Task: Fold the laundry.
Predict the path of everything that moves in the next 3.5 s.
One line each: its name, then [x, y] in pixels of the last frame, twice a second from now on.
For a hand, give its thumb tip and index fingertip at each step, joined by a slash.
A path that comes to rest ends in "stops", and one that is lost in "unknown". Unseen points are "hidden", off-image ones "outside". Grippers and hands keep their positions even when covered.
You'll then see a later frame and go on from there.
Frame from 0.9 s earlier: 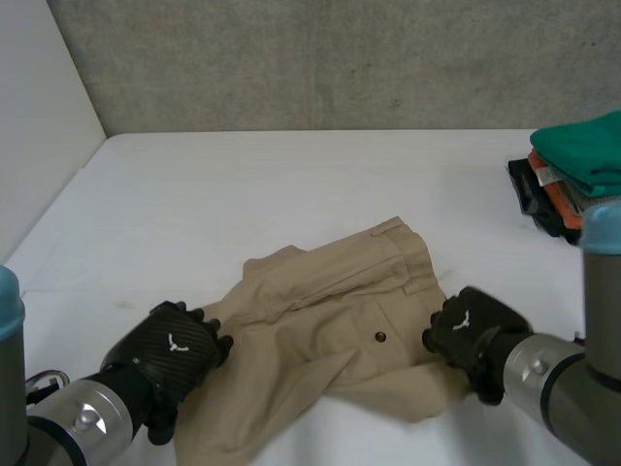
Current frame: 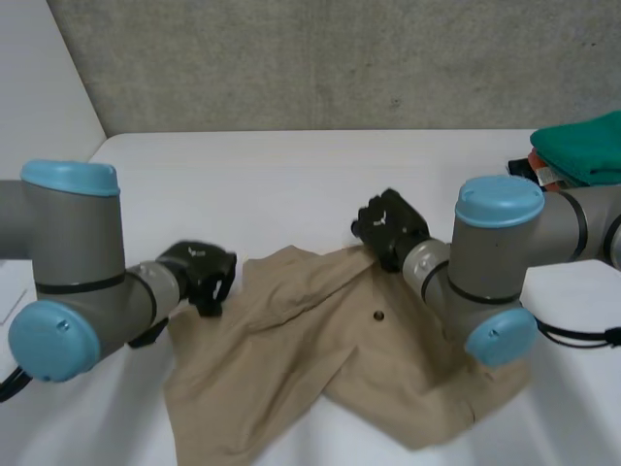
tan shorts: [338, 348] [342, 262] [343, 213] [345, 219] [326, 230] [308, 243] [303, 254] [301, 261]
left black robot hand: [210, 312]/[221, 296] [204, 245]/[211, 206] [215, 253]/[221, 185] [201, 245]/[198, 196] [174, 179]/[169, 158] [169, 208]/[170, 187] [169, 287]/[177, 259] [169, 334]/[180, 303]
right black robot hand: [384, 262]/[356, 232] [393, 232]/[362, 193] [396, 223]/[360, 176] [429, 196]/[393, 147] [439, 163]/[413, 123] [429, 199]/[406, 167] [427, 270]/[400, 238] [426, 312]/[396, 281]

